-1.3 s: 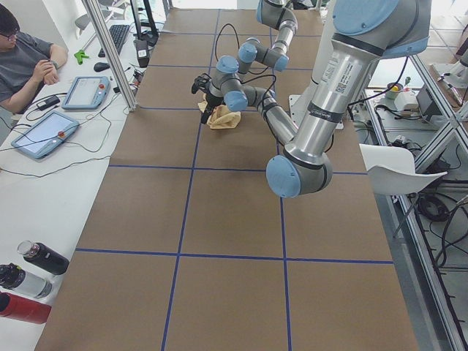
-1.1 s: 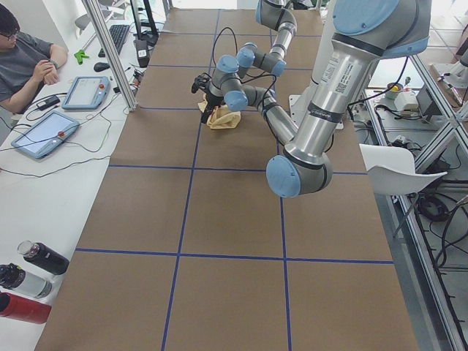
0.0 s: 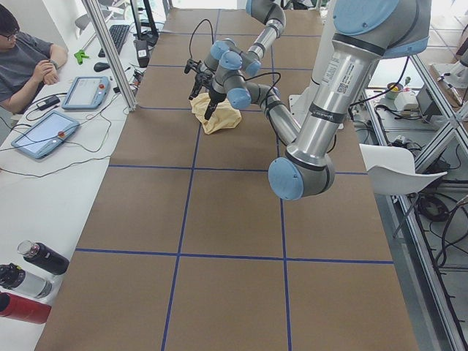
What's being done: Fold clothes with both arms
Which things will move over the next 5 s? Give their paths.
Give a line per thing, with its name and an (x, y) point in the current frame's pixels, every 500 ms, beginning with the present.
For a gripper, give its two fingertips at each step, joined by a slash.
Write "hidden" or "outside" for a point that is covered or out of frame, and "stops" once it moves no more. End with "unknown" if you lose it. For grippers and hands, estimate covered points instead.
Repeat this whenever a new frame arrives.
robot's left gripper: (207, 119)/(214, 106) (211, 128)/(219, 115) (200, 152)/(212, 139) (181, 201)/(198, 185) (180, 258)/(196, 236) (202, 273)/(212, 245) (207, 270)/(217, 243) (213, 276)/(222, 248) stops
robot's right gripper: (190, 99)/(191, 98) (202, 78)/(204, 70) (219, 43)/(218, 34) (230, 11)/(228, 3) (242, 1)/outside (244, 3)/outside (245, 6)/(243, 0) stops

